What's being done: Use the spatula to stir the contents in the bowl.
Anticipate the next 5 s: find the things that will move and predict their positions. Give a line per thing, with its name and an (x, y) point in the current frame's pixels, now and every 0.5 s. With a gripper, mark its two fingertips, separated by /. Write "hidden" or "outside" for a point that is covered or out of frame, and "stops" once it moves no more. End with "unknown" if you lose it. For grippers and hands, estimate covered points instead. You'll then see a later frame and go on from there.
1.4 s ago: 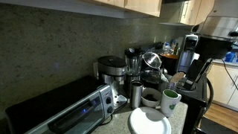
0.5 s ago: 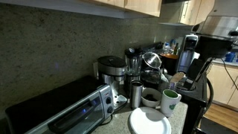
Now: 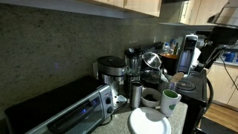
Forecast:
gripper: (205, 68)/(198, 71) (206, 70)/(197, 72) (206, 64)/(196, 65) (211, 53)/(199, 53) (217, 52)/(207, 51) (218, 51)/(207, 51) (218, 51)/(207, 51) (202, 55)/(192, 56) (187, 62)/(178, 65) (177, 66)/(169, 68) (171, 66)/(162, 68)

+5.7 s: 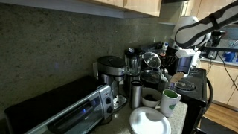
white spatula with black handle: (165, 80) (165, 80) (169, 74) (172, 61) (171, 49) (161, 44) (158, 58) (155, 68) (149, 77) (152, 80) (155, 82)
gripper: (166, 68)/(163, 69) (165, 68)/(164, 68) (170, 64)/(169, 64) (174, 49)/(174, 49) (175, 34)/(174, 34) (166, 25)/(166, 25) (161, 39)/(161, 39) (159, 52)/(158, 52) (154, 62)/(153, 62) (155, 66)/(155, 66) (158, 68)/(157, 68)

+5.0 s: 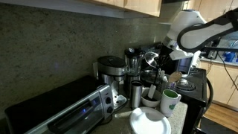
white spatula with black handle: (155, 82) (154, 82) (156, 83) (159, 81) (157, 81) (159, 82) (162, 81) (160, 81) (161, 83) (161, 79) (162, 77)
gripper: (158, 68)/(157, 68) (156, 69)/(155, 69) (159, 72)/(158, 72) (165, 69)/(165, 69) (161, 67)/(161, 67) (165, 73)/(165, 73) (167, 67)/(167, 67) (164, 69)/(163, 70) (166, 70)/(166, 70) (165, 67)/(164, 68) (164, 70)/(163, 70)

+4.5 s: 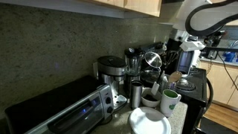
white spatula with black handle: (161, 79) (162, 77) (163, 75) (164, 67) (166, 55) (170, 57) (173, 60) (175, 64) (175, 70) (175, 72) (175, 73)
gripper: (165, 68)/(164, 68) (164, 70)/(164, 70) (168, 68)/(168, 68) (169, 55)/(168, 56) (175, 35)/(175, 35) (181, 34)/(181, 34) (180, 44)/(180, 44) (180, 51)/(180, 51) (180, 57)/(179, 58) (180, 63)/(179, 63) (182, 62)/(178, 64)

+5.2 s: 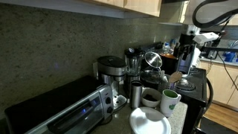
gripper: (184, 60)/(177, 62) (185, 54)/(176, 57) (194, 53)/(190, 57) stops

